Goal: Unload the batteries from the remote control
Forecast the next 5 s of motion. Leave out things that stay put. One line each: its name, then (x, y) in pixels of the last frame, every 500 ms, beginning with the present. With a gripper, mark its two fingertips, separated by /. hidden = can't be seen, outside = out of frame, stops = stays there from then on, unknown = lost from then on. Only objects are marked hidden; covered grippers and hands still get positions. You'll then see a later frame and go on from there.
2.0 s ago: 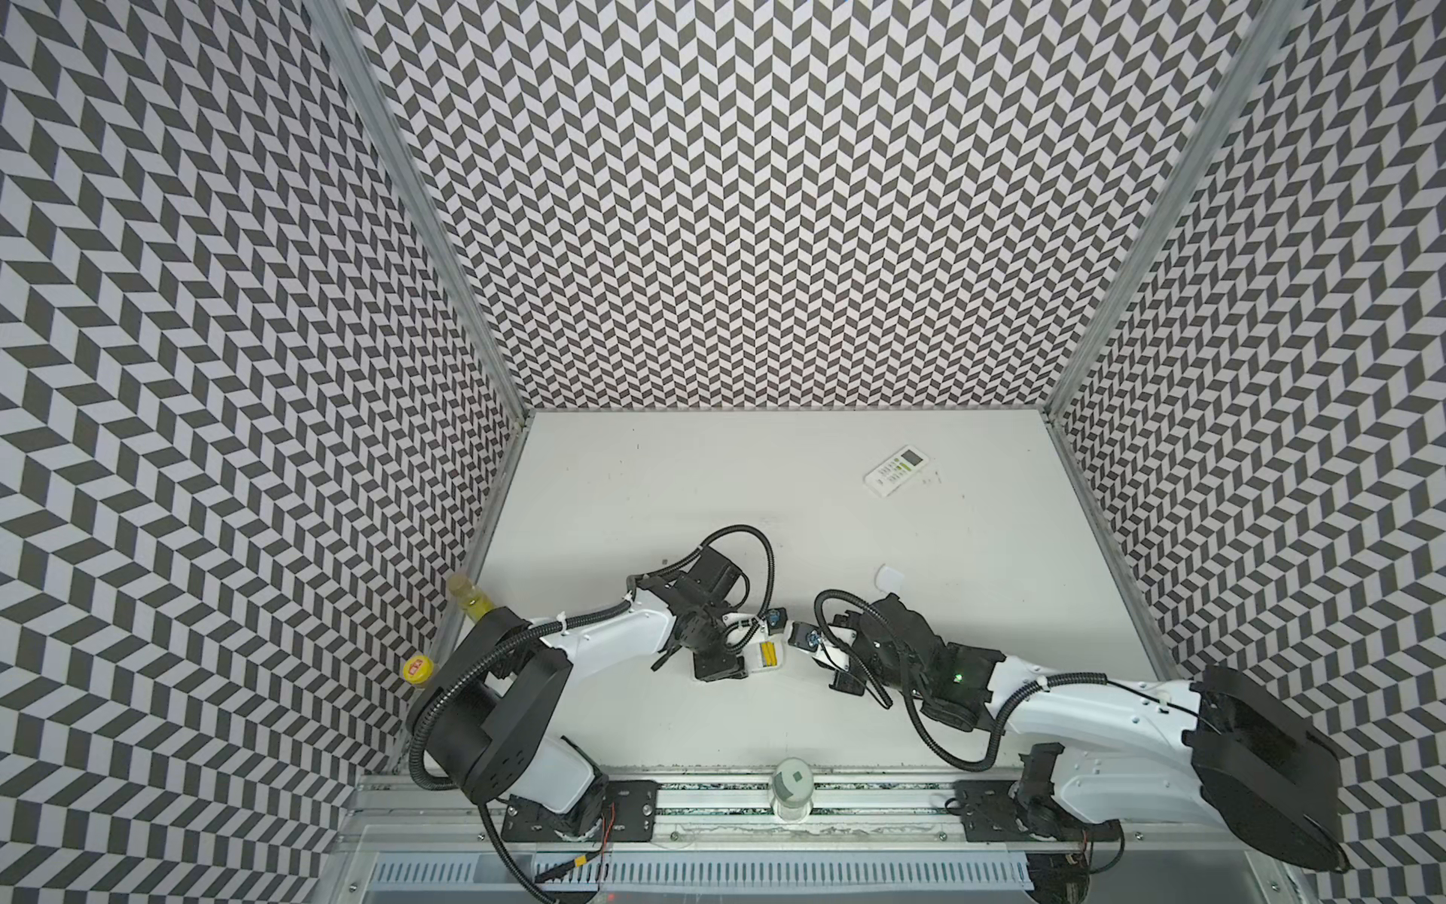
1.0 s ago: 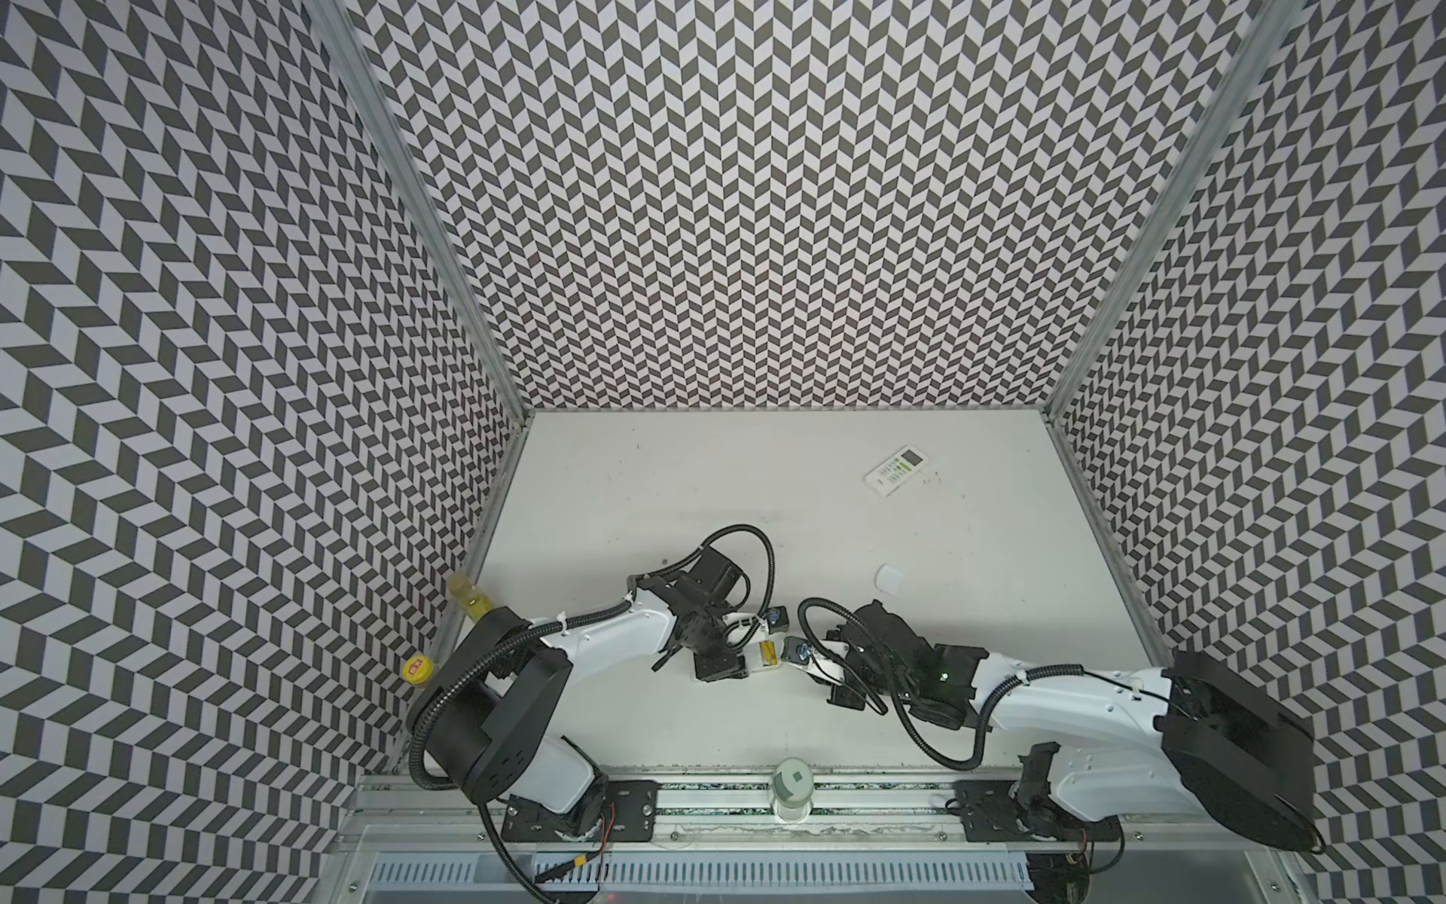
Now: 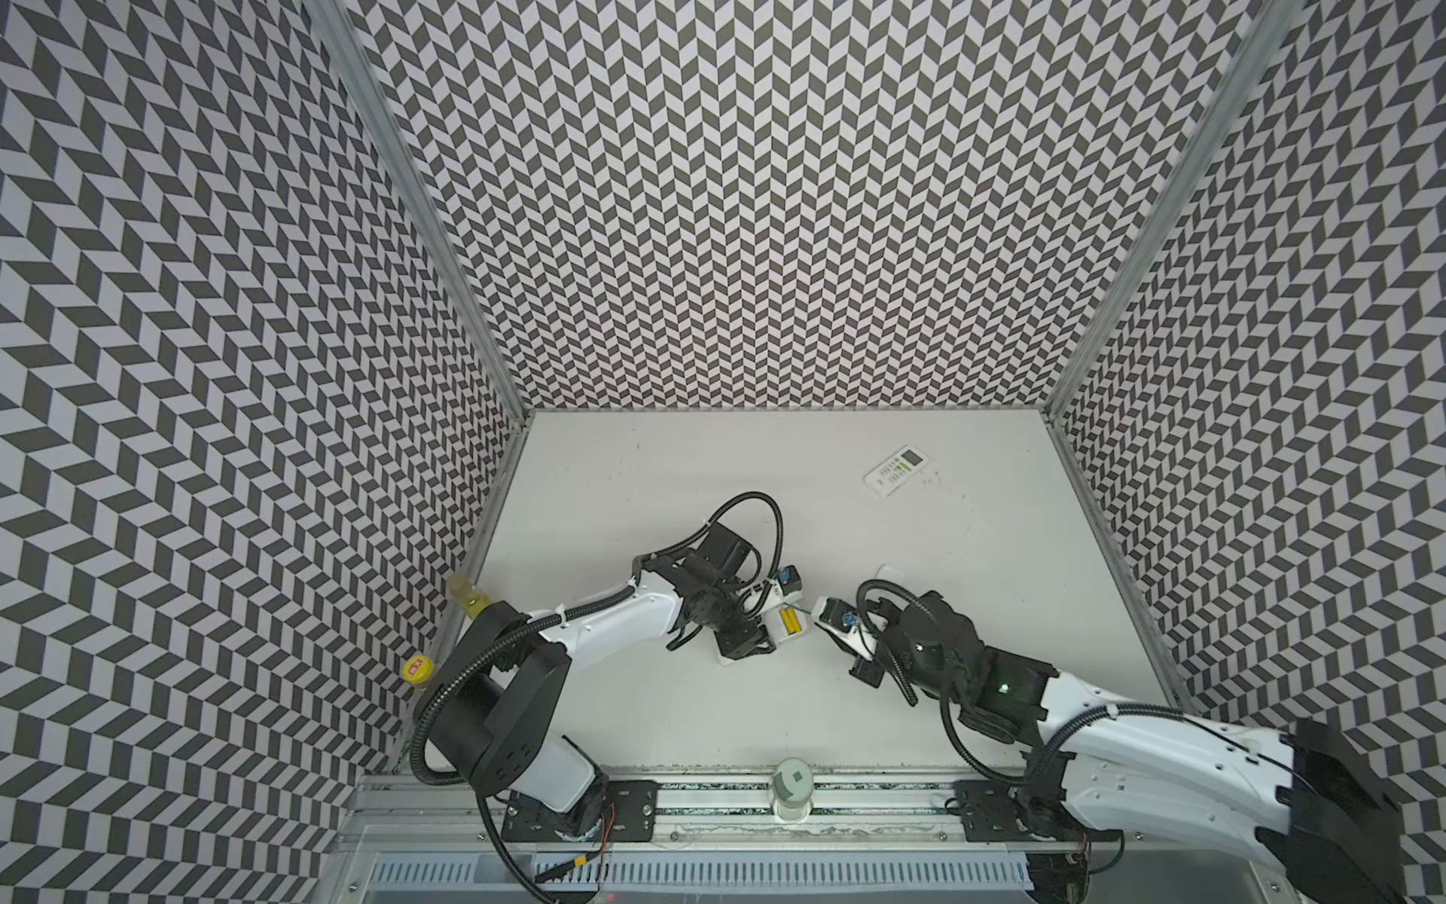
white remote control: (766, 631) (802, 615) (807, 615) (807, 613) (805, 599) (773, 570) (696, 533) (721, 558) (721, 597) stops
thin screwdriver: (831, 640) (874, 581) (868, 603) (863, 607) (864, 598) (865, 588) (859, 590) (852, 594) (836, 603) (817, 600) (798, 597)
yellow battery: (793, 619) (825, 590) hidden hidden hidden hidden (791, 554) (791, 554) (791, 554) hidden hidden
yellow battery: (786, 621) (820, 594) hidden hidden hidden hidden (698, 504) (732, 531) (734, 567) stops
left gripper: (773, 649)/(759, 617) (818, 619)/(795, 597) (800, 621)/(816, 603) (800, 620)/(817, 600) (798, 606)/(816, 586) (766, 580)/(785, 562) (691, 551)/(714, 531) (714, 579)/(739, 563) (716, 610)/(741, 594) (700, 588)/(721, 567) (685, 565)/(700, 539)
right gripper: (834, 649)/(841, 637) (872, 590)/(881, 581) (863, 608)/(872, 599) (858, 613)/(867, 602) (859, 603)/(868, 593) (858, 593)/(867, 584) (852, 594)/(861, 585) (845, 599)/(854, 590) (827, 608)/(836, 599) (808, 604)/(817, 596) (789, 600)/(798, 593)

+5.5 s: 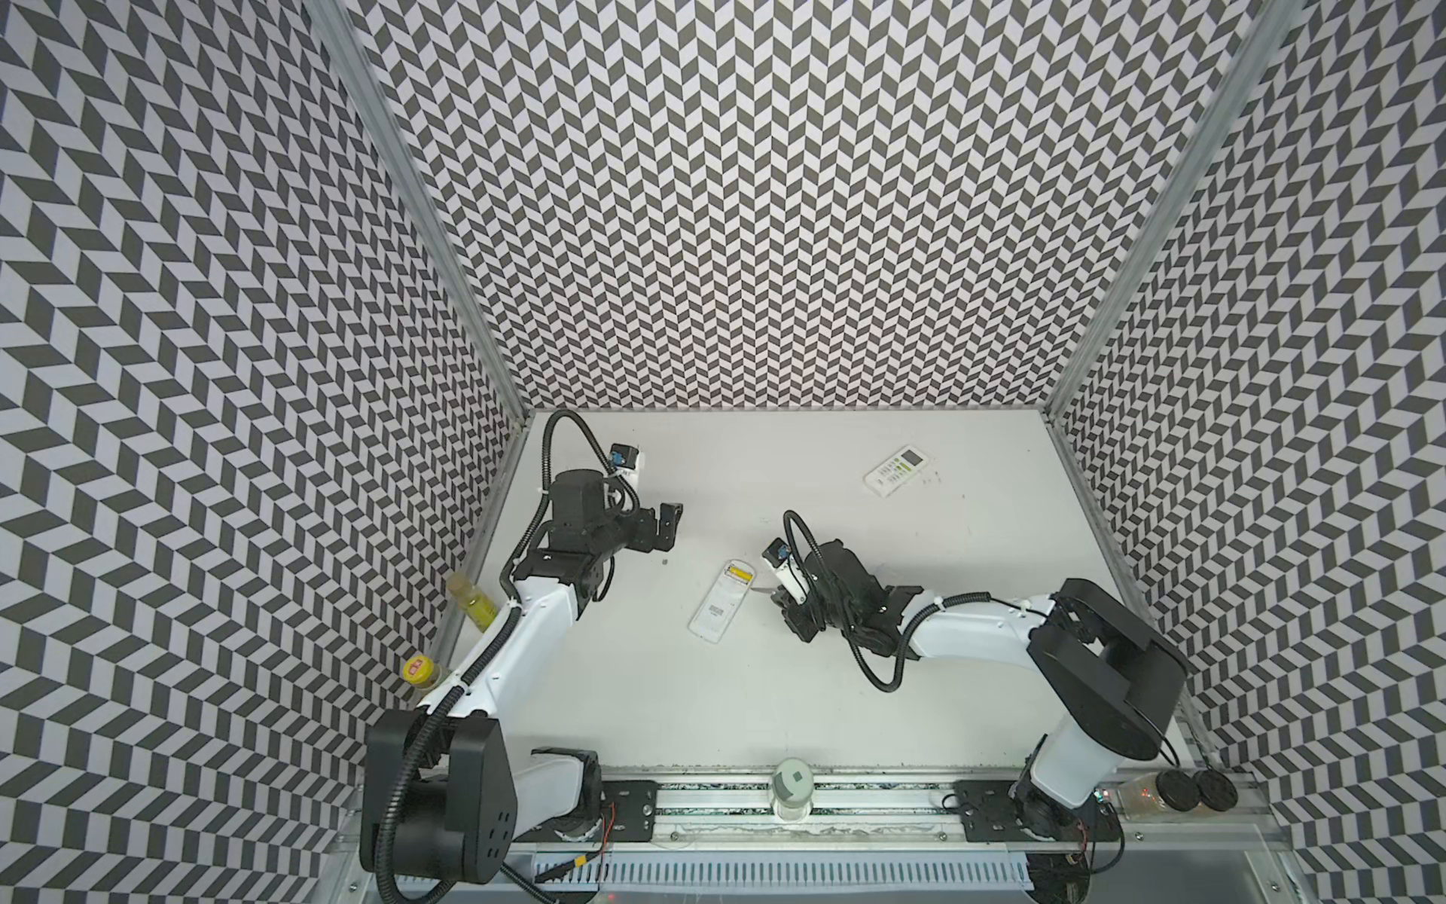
white remote control: (723, 599) (714, 597) (708, 604) (703, 611) (698, 617) (698, 617) (700, 617) (703, 619) (705, 617) (730, 619) (763, 630)
thin screwdriver: (780, 594) (752, 585) (778, 590) (804, 595) (829, 599) stops
yellow battery: (739, 574) (700, 572) hidden hidden hidden hidden hidden hidden hidden hidden hidden
left gripper: (669, 542)/(680, 511) (673, 554)/(689, 520) (677, 584)/(687, 550) (681, 615)/(684, 580) (685, 642)/(682, 606) (680, 642)/(679, 606) (681, 642)/(678, 606) (682, 645)/(675, 612) (680, 640)/(673, 610) (704, 642)/(699, 613) (735, 652)/(730, 620)
right gripper: (770, 597)/(780, 590) (743, 588)/(752, 581) (770, 593)/(779, 586) (797, 599)/(806, 590) (822, 603)/(831, 594) stops

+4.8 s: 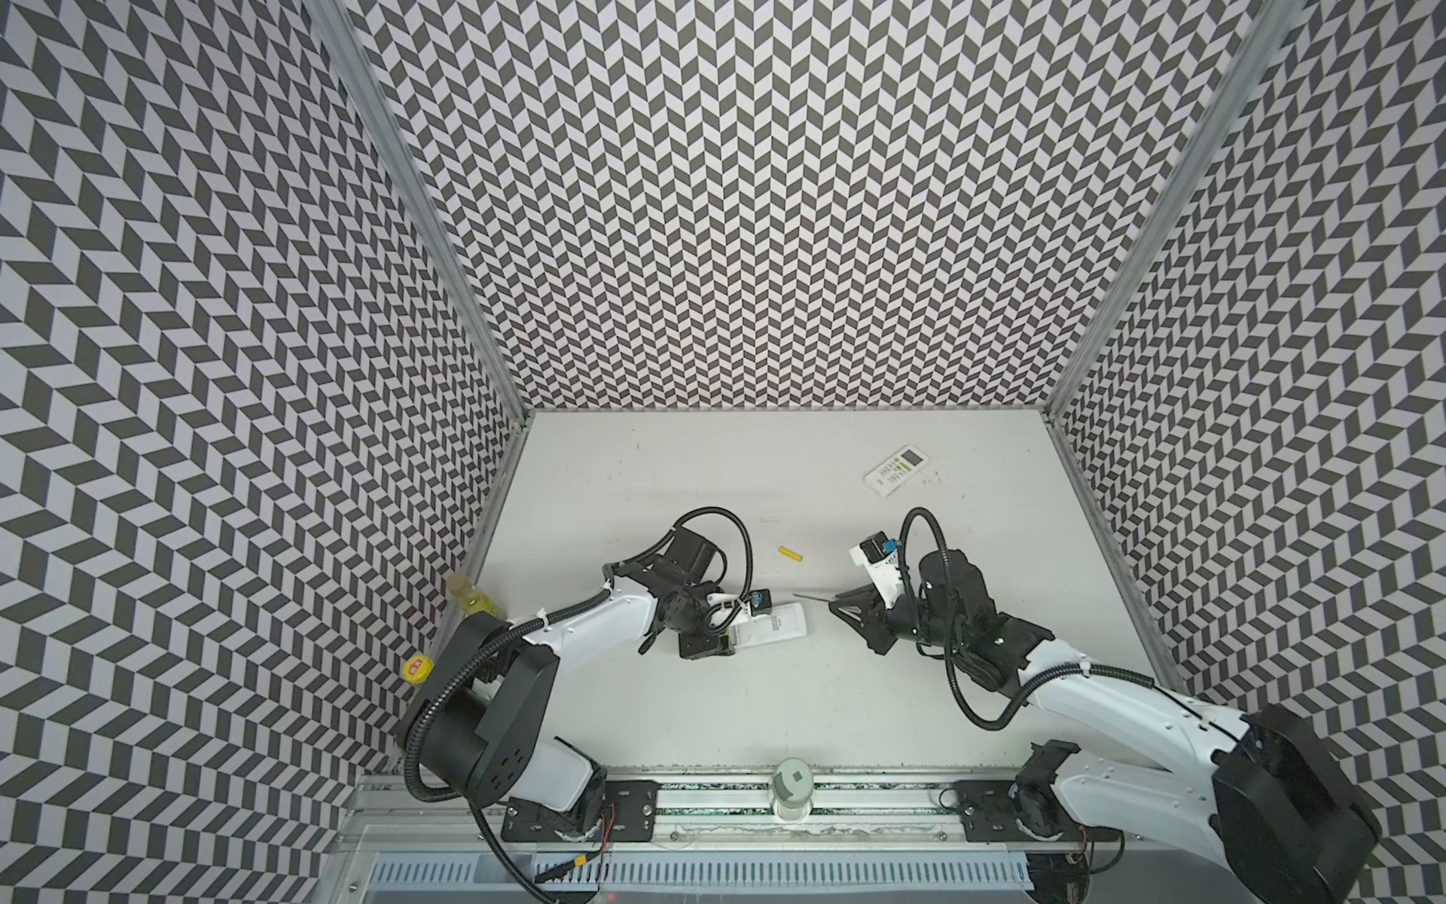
thin screwdriver: (834, 601) (820, 615) (806, 629) (786, 631) stops
right gripper: (829, 606)/(836, 597) (814, 618)/(819, 610) (800, 631)/(802, 624) (780, 635)/(782, 626) stops

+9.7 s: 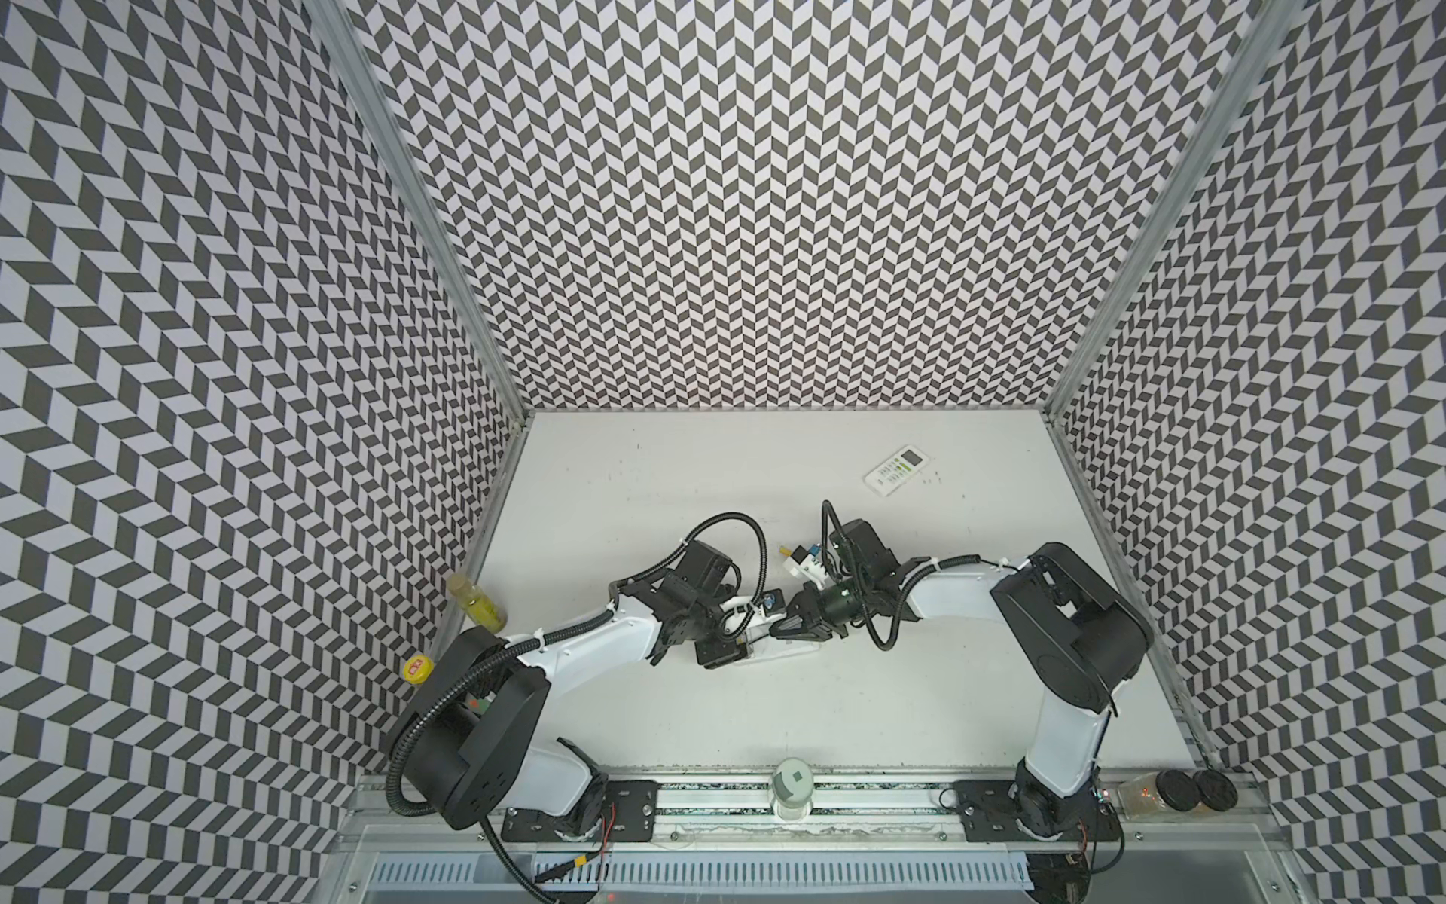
thin screwdriver: (780, 628) (780, 628) (780, 628) (780, 628) (780, 628) (780, 628) (789, 620) (853, 567) (922, 543) (957, 544) (960, 545)
left gripper: (748, 655)/(741, 631) (744, 655)/(739, 631) (739, 651)/(737, 631) (745, 657)/(738, 632) (740, 654)/(737, 633) (737, 653)/(737, 633) (737, 649)/(737, 629) (750, 632)/(748, 614) (763, 626)/(763, 608) (768, 612)/(770, 594) (770, 599)/(772, 581)
right gripper: (770, 633)/(773, 624) (770, 633)/(773, 624) (770, 633)/(773, 624) (770, 633)/(773, 624) (770, 633)/(773, 624) (770, 633)/(773, 624) (780, 625)/(784, 616) (844, 572)/(848, 563) (913, 548)/(921, 539) (950, 549)/(959, 540) (953, 549)/(962, 540)

